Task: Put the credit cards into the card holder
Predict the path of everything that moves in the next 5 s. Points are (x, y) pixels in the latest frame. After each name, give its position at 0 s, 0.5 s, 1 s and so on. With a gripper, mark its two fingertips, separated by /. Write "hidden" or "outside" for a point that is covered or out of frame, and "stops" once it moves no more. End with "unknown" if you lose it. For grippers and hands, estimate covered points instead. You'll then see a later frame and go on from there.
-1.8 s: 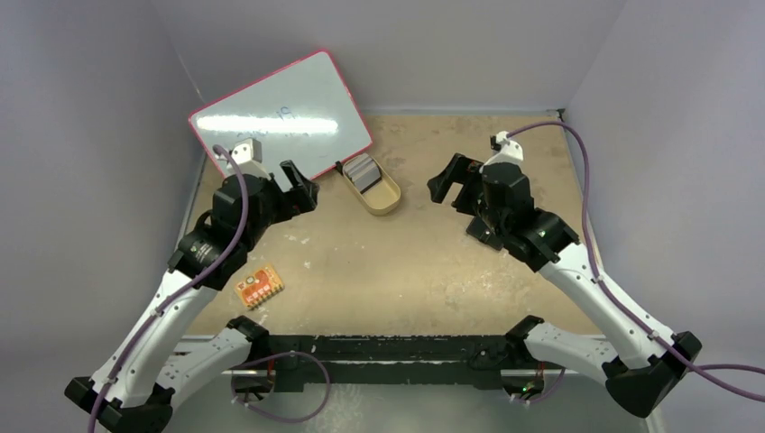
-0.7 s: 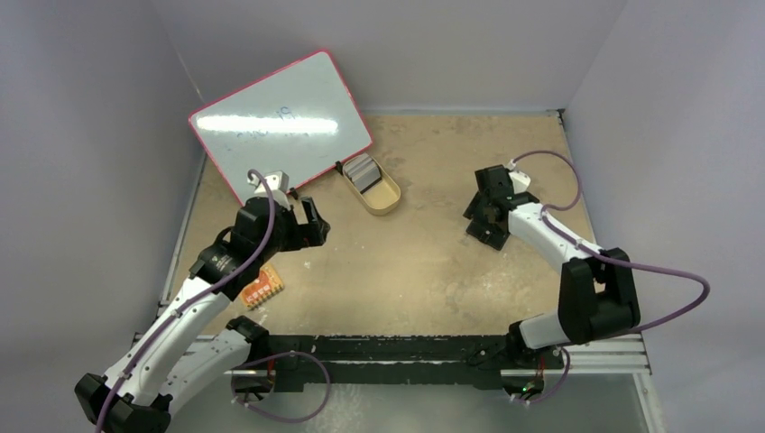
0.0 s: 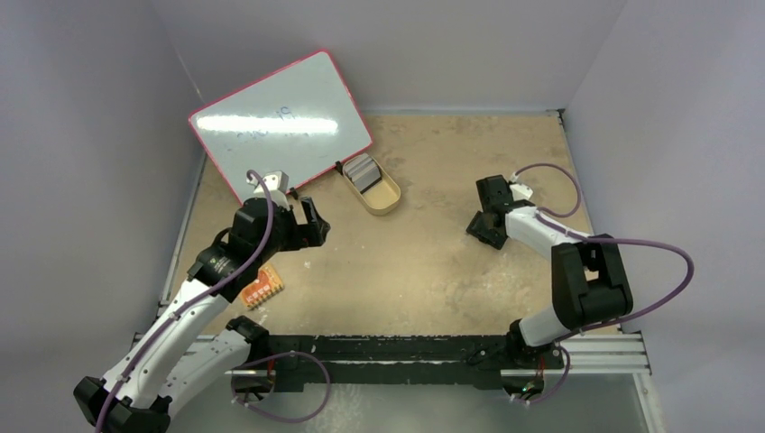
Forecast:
black card holder: (488, 231) (484, 225) (417, 222) (370, 220) (364, 219) (370, 234) (369, 243) (353, 243) (351, 257) (360, 269) (363, 272)
robot's left gripper: (293, 228)/(328, 225) (291, 228)/(325, 224) (300, 231)/(326, 223) (327, 218)/(350, 207) (349, 208)/(360, 203) (355, 216)/(356, 215) (332, 223)/(353, 217) (292, 226)/(315, 216) (287, 228)/(303, 219) (317, 252)/(332, 245) (318, 259)/(335, 252)
robot's right gripper: (485, 231)/(493, 236) (485, 228)/(485, 228) (421, 231)/(421, 231) (379, 216)/(379, 216) (373, 222)/(373, 222) (373, 221)/(373, 221) (369, 219)/(369, 219) (348, 223)/(348, 223) (341, 233)/(341, 233) (372, 260)/(377, 254) (387, 265)/(403, 261)

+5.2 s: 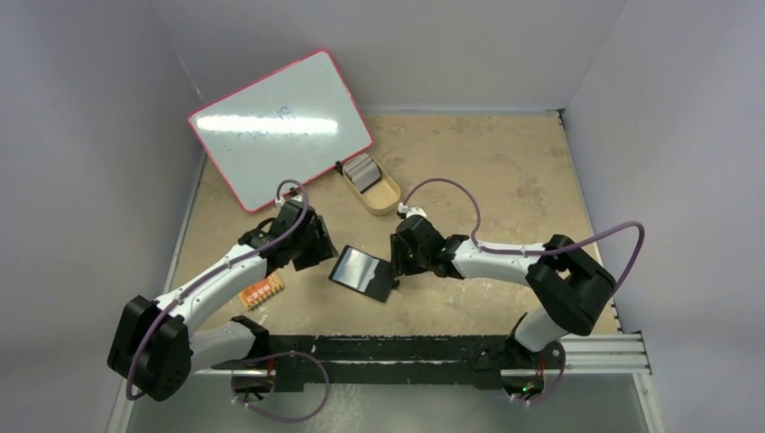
robot's left gripper: (318, 260)/(336, 253) (326, 269)/(341, 262) (315, 267)/(334, 257) (330, 266)/(350, 258) (332, 265)/(351, 256) (349, 262)/(361, 253) (350, 270)/(363, 261) (345, 265)/(347, 264) (340, 273)/(349, 263) (340, 269)/(352, 259) (345, 267)/(350, 262)
robot's right gripper: (391, 268)/(402, 267) (383, 251)/(396, 250) (369, 272)/(376, 272) (375, 274)/(381, 274) (374, 275)/(380, 274) (374, 275)/(380, 274) (373, 276)/(379, 275) (369, 259)/(374, 258) stops

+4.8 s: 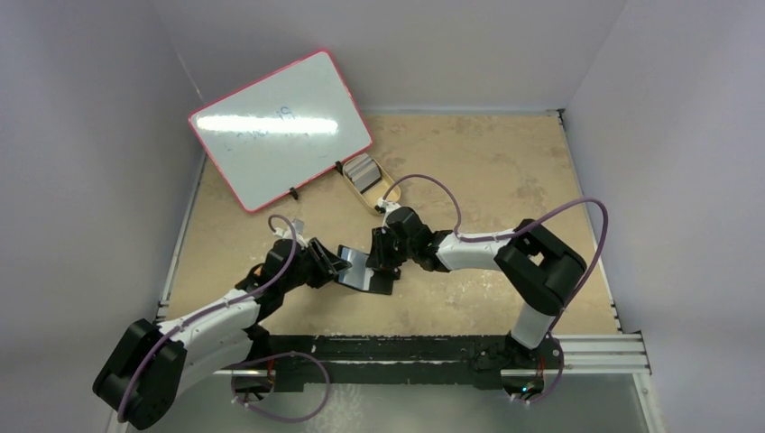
robot's right gripper: (367, 264)/(371, 263) (368, 263)/(372, 262) (368, 263)/(372, 262) (368, 263)/(373, 262) (369, 264)/(374, 263) (365, 260)/(376, 259) (345, 239)/(363, 240) (346, 244)/(360, 245) (357, 248)/(369, 248) (374, 252)/(385, 252) (369, 217)/(380, 213)

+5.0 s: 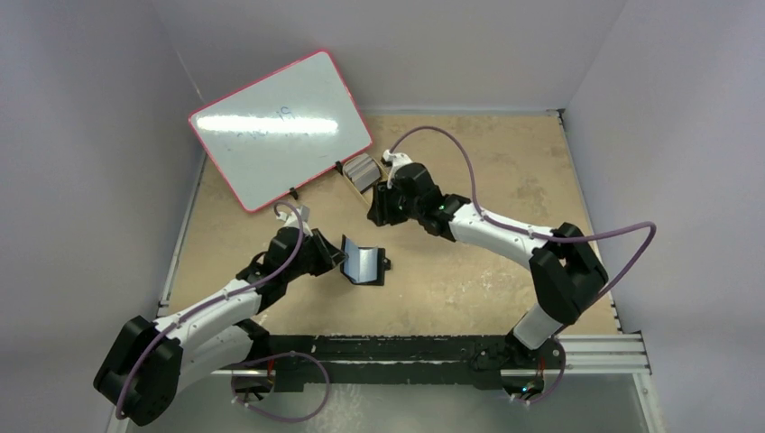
robot's right gripper: (369, 215)/(380, 212) (375, 175)/(383, 160) (374, 181)/(381, 160) (373, 190)/(372, 169) (369, 180)/(365, 159) (369, 181)/(363, 162) (368, 178)/(365, 166) (367, 175)/(365, 167) (366, 172)/(365, 169) stops

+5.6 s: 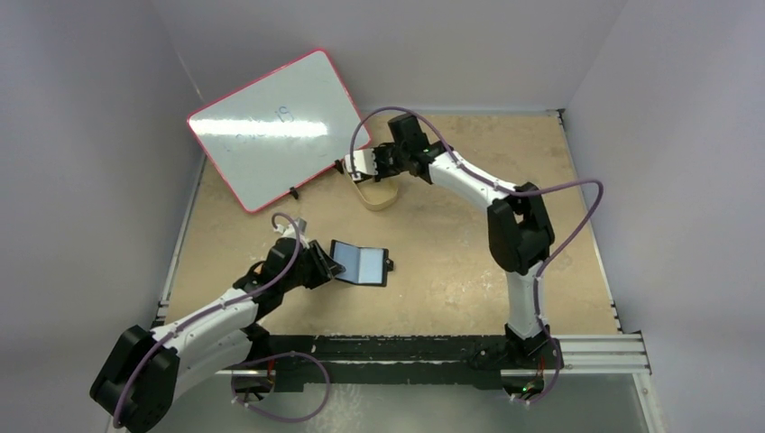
silver card with black stripe: (365, 175) (366, 181) (368, 189) (375, 210) (369, 207) (370, 207) (372, 208) (378, 211) (382, 209) (379, 210) (377, 214)
robot's left gripper: (336, 271)/(343, 268) (331, 271)/(333, 270) (341, 261)/(344, 259) (334, 241)/(342, 235) (350, 213)/(354, 207) (355, 210)/(356, 207) (359, 209)/(359, 209) (357, 218)/(357, 217) (355, 216)/(357, 213) (363, 211)/(364, 208) (366, 214)/(366, 213)
robot's right gripper: (370, 165)/(370, 165) (360, 182)/(360, 182) (374, 191)/(374, 191) (384, 211)/(384, 211) (380, 206)/(380, 206) (381, 208)/(381, 208) (383, 209)/(383, 209) (388, 211)/(388, 211) (392, 209)/(392, 209) (390, 208)/(390, 208) (383, 207)/(383, 207)

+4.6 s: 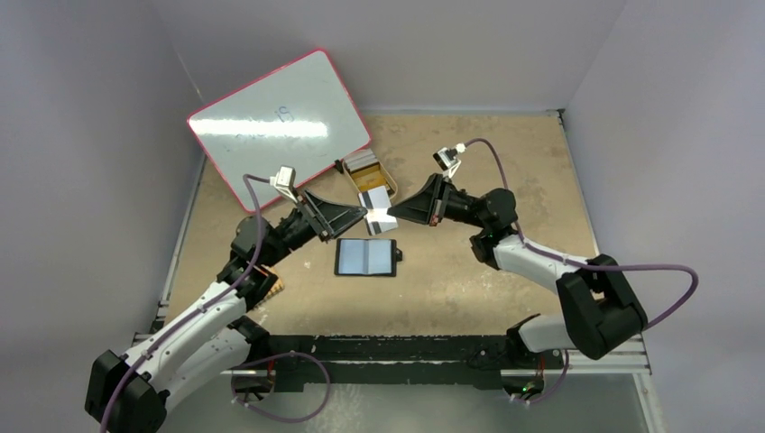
silver card with black stripe: (378, 211) (377, 216) (379, 222) (386, 223) (394, 224) (406, 265) (418, 310) stops
black credit card: hidden hidden (377, 224) (378, 225) (379, 227) (378, 229) (378, 231) (379, 230) (382, 233) (384, 241) (380, 246)
robot's left gripper: (365, 211)/(365, 209) (366, 215)/(367, 214) (368, 221)/(368, 220) (369, 223)/(369, 223) (370, 224)/(370, 224) (370, 219)/(371, 219) (368, 226)/(368, 225) (369, 227)/(370, 227) (338, 241)/(352, 234) (323, 264)/(337, 257) (332, 263)/(342, 258)
robot's right gripper: (388, 210)/(388, 210) (382, 202)/(383, 202) (385, 207)/(385, 207) (390, 211)/(390, 211) (398, 209)/(398, 209) (398, 204)/(401, 203) (397, 214)/(400, 213) (384, 223)/(384, 223) (388, 223)/(388, 223) (386, 237)/(386, 237) (381, 242)/(381, 242)

